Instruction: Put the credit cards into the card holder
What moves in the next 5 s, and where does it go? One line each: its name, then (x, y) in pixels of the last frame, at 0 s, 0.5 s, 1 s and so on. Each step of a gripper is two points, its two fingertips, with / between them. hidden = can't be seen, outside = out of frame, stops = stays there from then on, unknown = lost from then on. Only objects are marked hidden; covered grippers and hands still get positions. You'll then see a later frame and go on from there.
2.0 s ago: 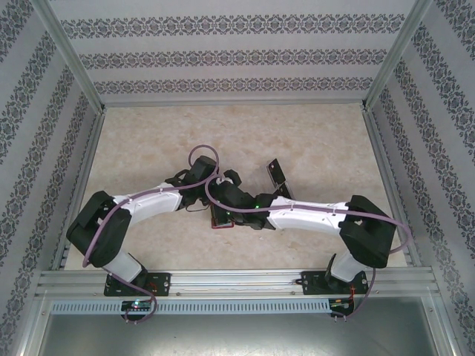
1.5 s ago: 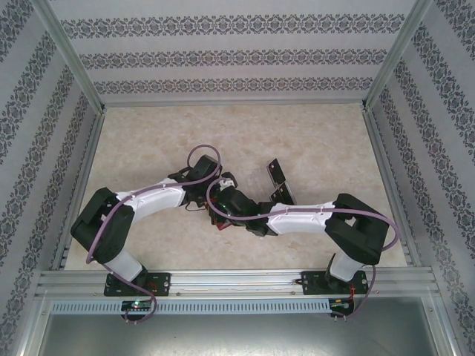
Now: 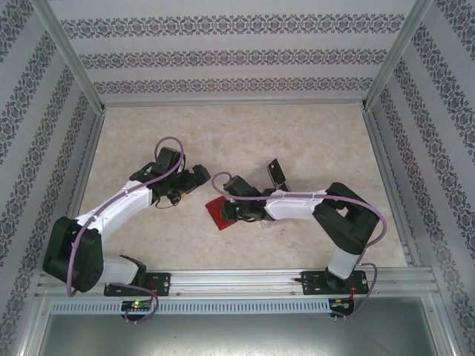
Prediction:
robot's left gripper: (186, 192)/(206, 178) (191, 202)/(210, 187) (197, 199)/(214, 183) (201, 198)/(217, 181) (201, 196)/(217, 179) (181, 204)/(204, 192) (182, 217)/(206, 207) (184, 218)/(207, 209) (184, 218)/(208, 209) (185, 216)/(209, 207) (188, 215)/(212, 208)
robot's right gripper: (223, 213)/(225, 213) (220, 208)/(228, 208) (230, 204)/(239, 203) (225, 202)/(234, 200) (229, 203)/(232, 203) (230, 203)/(231, 203) (227, 203)/(234, 201) (225, 204)/(232, 202) (229, 203)/(230, 203) (232, 203)/(233, 202) (234, 203)/(235, 203)

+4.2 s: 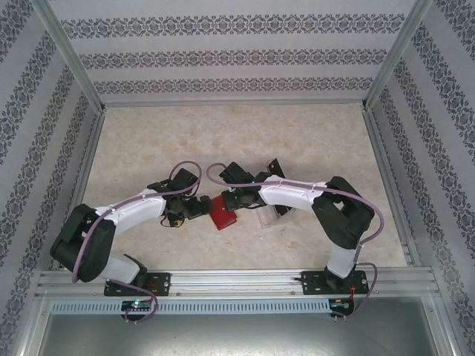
robot's right gripper: (230, 202)/(231, 202) (233, 203)/(234, 203) (233, 204)/(234, 203) (227, 208)/(228, 208) (225, 211)/(227, 210) (225, 211)/(230, 210) (228, 210)/(236, 208) (224, 206)/(231, 204) (228, 211)/(233, 208) stops

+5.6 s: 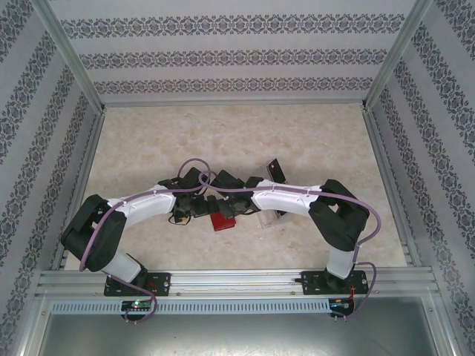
robot's left gripper: (188, 216)/(213, 210) (188, 216)/(213, 210) (188, 215)/(213, 209) (188, 216)/(212, 209) (188, 216)/(212, 209) (188, 216)/(212, 209) (187, 216)/(211, 210) (187, 216)/(212, 210) (188, 215)/(212, 209) (186, 208)/(210, 201) (182, 210)/(206, 203)

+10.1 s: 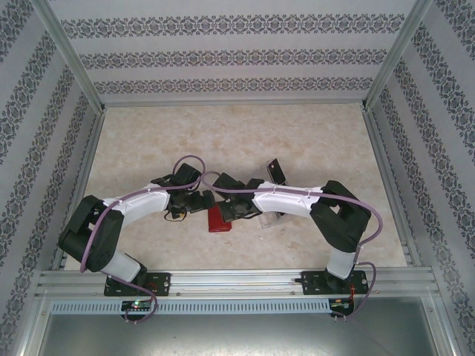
robot's right gripper: (229, 213)/(230, 213) (228, 213)/(228, 213) (224, 213)/(224, 213) (222, 210)/(228, 209) (222, 214)/(230, 212) (221, 215)/(228, 212) (225, 211)/(226, 211) (223, 210)/(224, 210) (220, 213)/(221, 213) (219, 216)/(219, 216) (218, 217)/(219, 216)

